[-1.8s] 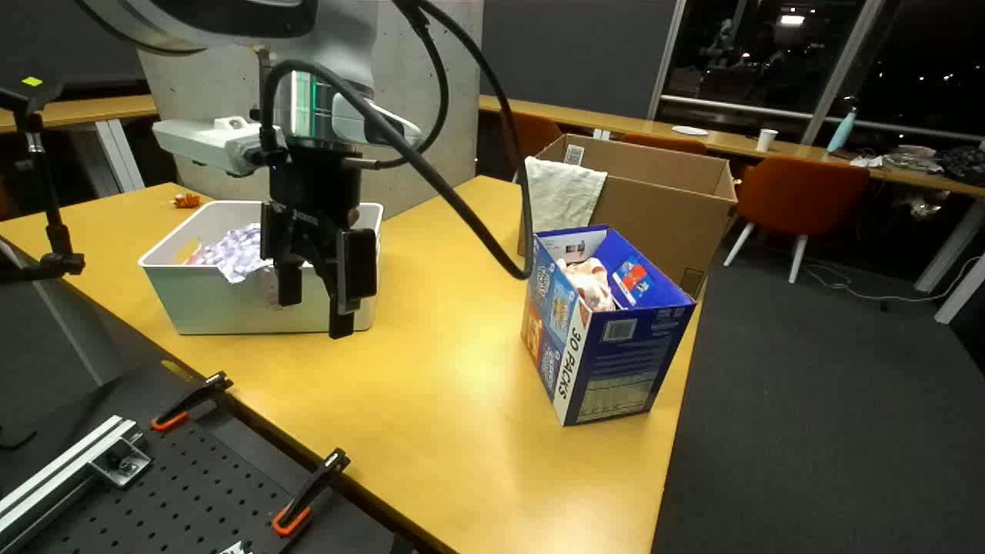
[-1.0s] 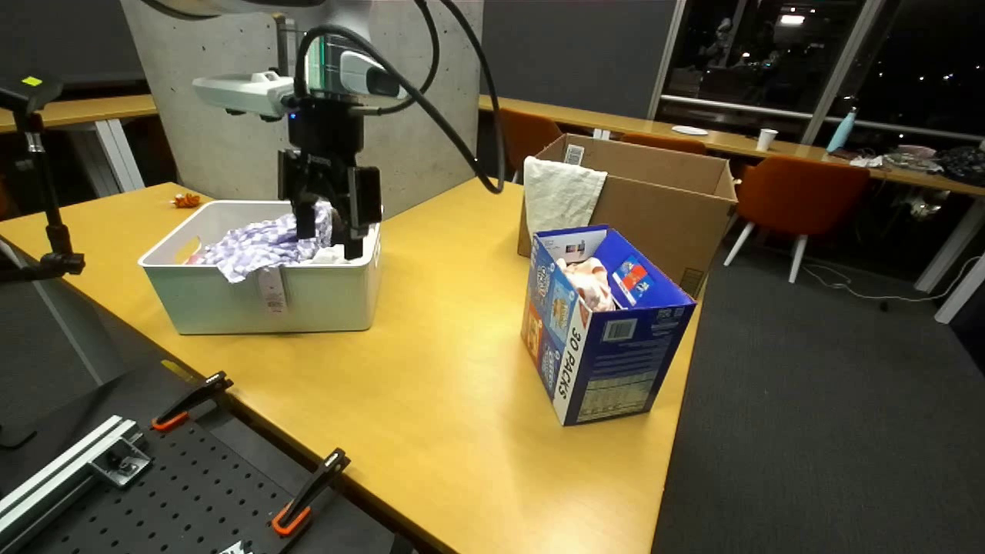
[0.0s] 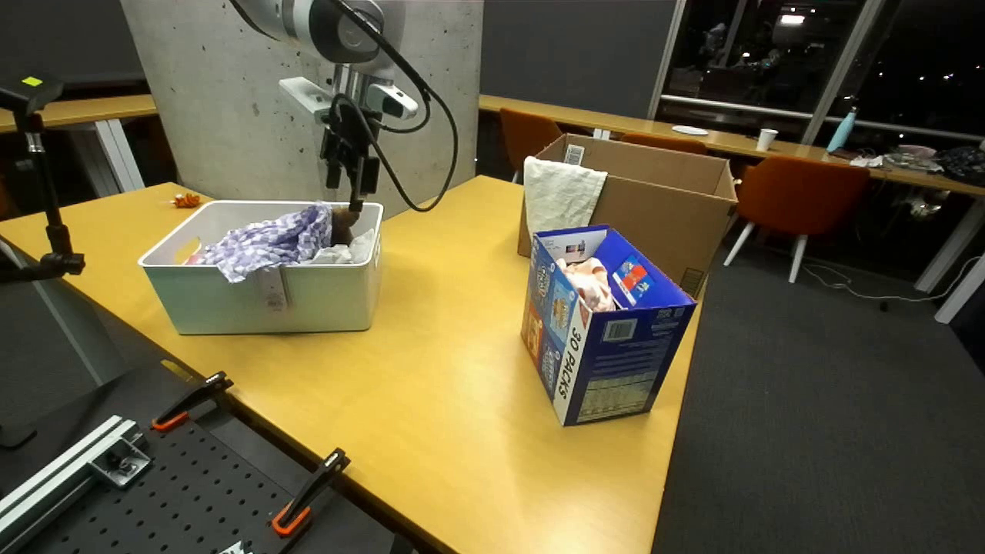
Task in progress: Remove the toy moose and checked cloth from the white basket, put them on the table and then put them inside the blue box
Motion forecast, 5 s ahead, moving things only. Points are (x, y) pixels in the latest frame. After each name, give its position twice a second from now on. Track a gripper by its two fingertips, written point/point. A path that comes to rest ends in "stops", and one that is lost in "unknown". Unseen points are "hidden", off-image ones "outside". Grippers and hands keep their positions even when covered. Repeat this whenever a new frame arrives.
brown toy moose: (339, 240) (339, 240) (339, 240) (339, 240) (339, 242) (339, 242) (339, 242) (334, 247) (320, 247) (305, 245) (300, 228)
purple checked cloth: (265, 245) (265, 245) (265, 245) (265, 245) (265, 245) (265, 245) (265, 245) (261, 247) (245, 249) (227, 251) (215, 256)
white basket: (263, 269) (263, 269) (263, 269) (263, 269) (263, 269) (263, 269) (263, 269) (263, 269) (253, 272) (241, 275) (234, 280)
gripper: (355, 211)/(333, 189) (356, 222)/(335, 203) (357, 220)/(336, 202) (355, 227)/(342, 217) (350, 229)/(345, 225) (348, 218)/(334, 213) (356, 224)/(332, 212) (332, 262)/(314, 247) (309, 274)/(302, 265) (304, 252)/(302, 248) (311, 229)/(309, 226)

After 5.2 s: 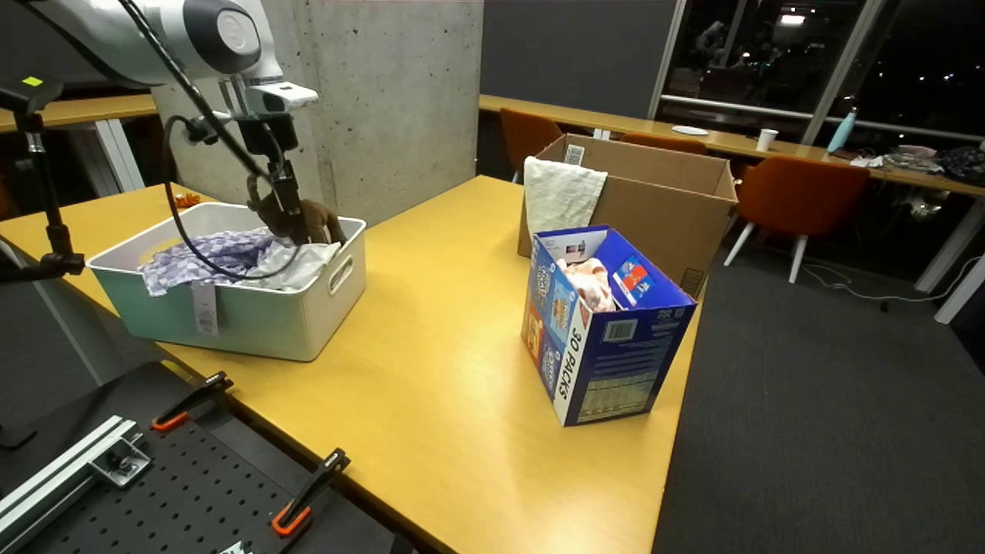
brown toy moose: (299, 220) (321, 197) (397, 249) (398, 295) (374, 313) (350, 329) (351, 342) stops
gripper: (300, 225)/(299, 222) (321, 200)/(321, 196) (400, 253)/(398, 245) (404, 303)/(400, 295) (379, 321)/(369, 301) (360, 285)/(345, 256) (319, 240)/(308, 216) (281, 225)/(271, 205) (285, 233)/(274, 216) (262, 257)/(254, 240) (271, 265)/(267, 256)

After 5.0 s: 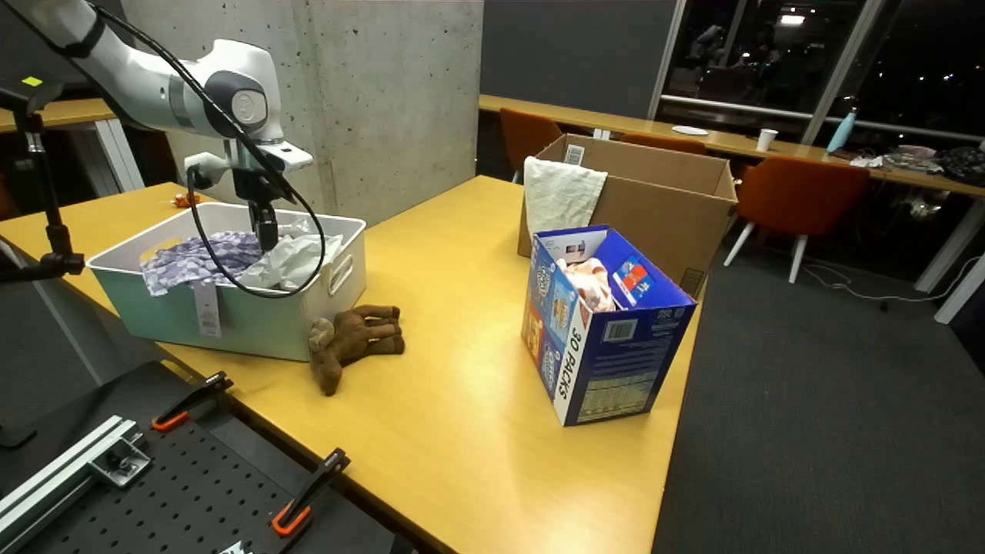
purple checked cloth: (208, 260) (208, 259) (220, 245) (216, 224) (211, 206) (239, 177) (363, 278) (446, 369) (409, 382) stops
gripper: (271, 265)/(267, 256) (270, 259)/(270, 259) (277, 205)/(277, 204) (257, 151)/(257, 151) (224, 112)/(223, 111) (236, 17)/(235, 16) (375, 65)/(374, 63) (433, 184)/(432, 183) (371, 268)/(370, 267) (366, 254)/(365, 253) (359, 252)/(358, 251)

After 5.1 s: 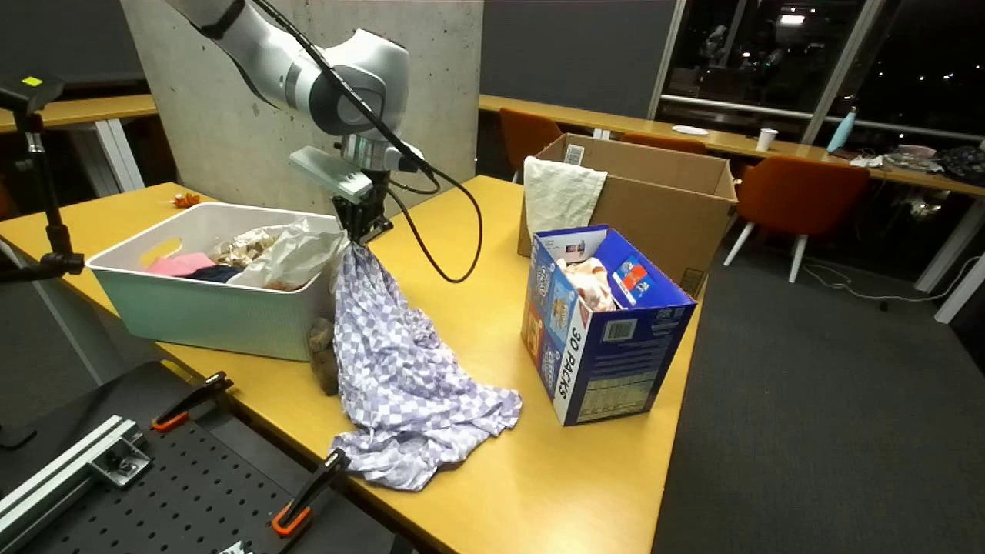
brown toy moose: (351, 342) (351, 342) (351, 342) (351, 342) (351, 342) (352, 342) (352, 342) (356, 339) (364, 332) (372, 321) (380, 294)
gripper: (357, 255)/(356, 255) (362, 260)/(347, 252) (371, 259)/(339, 241) (366, 294)/(337, 269) (382, 312)/(355, 285) (371, 336)/(348, 308) (371, 353)/(349, 324) (373, 347)/(356, 328) (374, 338)/(367, 330) (384, 328)/(379, 322) (401, 295)/(395, 288)

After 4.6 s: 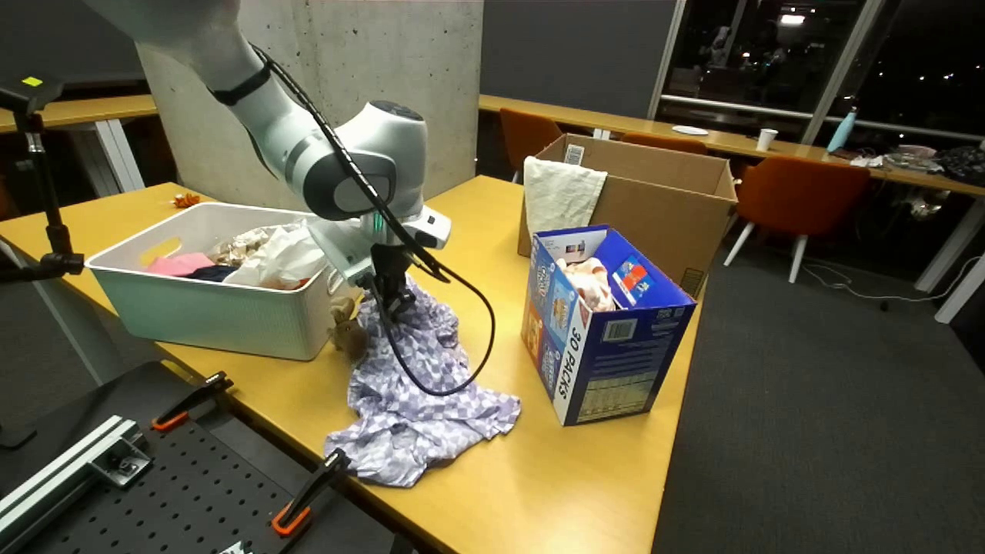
brown toy moose: (374, 319) (381, 287) (397, 247) (421, 206) (466, 184) (519, 170) (563, 154) (572, 161) (580, 168) (584, 173) (573, 168)
purple checked cloth: (416, 389) (412, 367) (423, 339) (444, 316) (487, 309) (543, 298) (593, 292) (602, 289) (611, 285) (617, 281) (607, 277)
gripper: (388, 324)/(382, 317) (402, 287)/(395, 280) (416, 253)/(409, 246) (445, 218)/(434, 211) (493, 194)/(478, 190) (551, 171)/(535, 169) (586, 157)/(568, 158) (599, 187)/(583, 189) (607, 195)/(592, 199) (620, 172)/(606, 177) (598, 158)/(585, 163)

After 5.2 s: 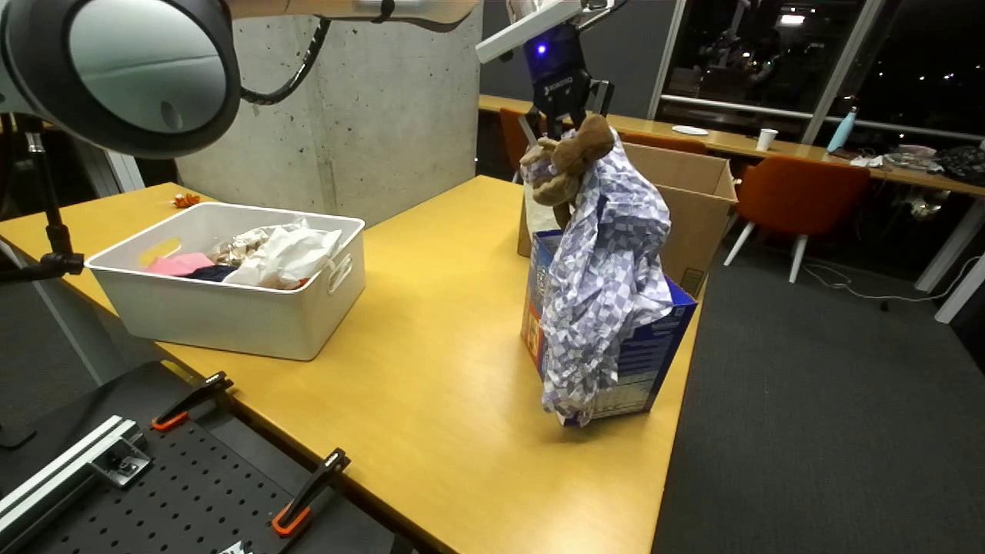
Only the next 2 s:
brown toy moose: (568, 166) (561, 202) (561, 228) (577, 243) (602, 245)
purple checked cloth: (603, 275) (596, 294) (593, 308) (593, 313) (593, 319)
gripper: (588, 166)/(575, 170) (579, 201)/(566, 205) (583, 223)/(556, 228) (600, 204)/(547, 217) (587, 171)/(536, 187)

